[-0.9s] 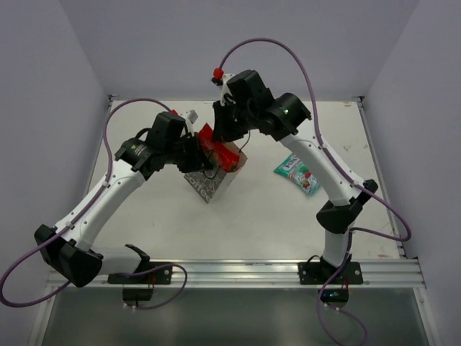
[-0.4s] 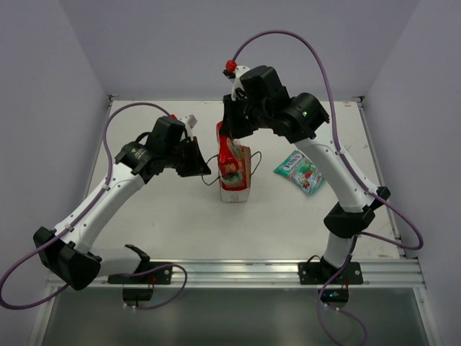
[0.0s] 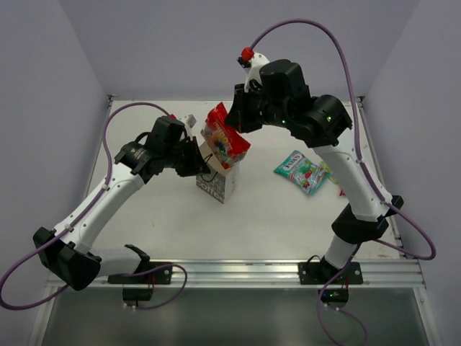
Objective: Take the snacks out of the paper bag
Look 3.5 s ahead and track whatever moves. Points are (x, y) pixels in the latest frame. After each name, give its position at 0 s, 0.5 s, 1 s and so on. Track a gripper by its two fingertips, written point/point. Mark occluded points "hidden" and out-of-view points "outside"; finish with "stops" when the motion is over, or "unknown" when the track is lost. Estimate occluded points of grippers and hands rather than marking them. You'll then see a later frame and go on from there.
red snack packet: (225, 137) (247, 120) (300, 126) (279, 164) (279, 169) (278, 174) stops
robot's left gripper: (210, 171)/(210, 171) (206, 172)/(206, 172) (202, 172)/(202, 172) (196, 172)/(208, 170) (190, 168)/(214, 162) (182, 160)/(206, 154) (176, 172)/(200, 166) (172, 184)/(195, 175)
robot's right gripper: (225, 120)/(225, 120) (250, 94)/(250, 94) (293, 100)/(293, 100) (287, 152)/(287, 152) (282, 153)/(290, 153) (277, 144)/(303, 145) (286, 161)/(313, 165) (289, 184)/(315, 189)

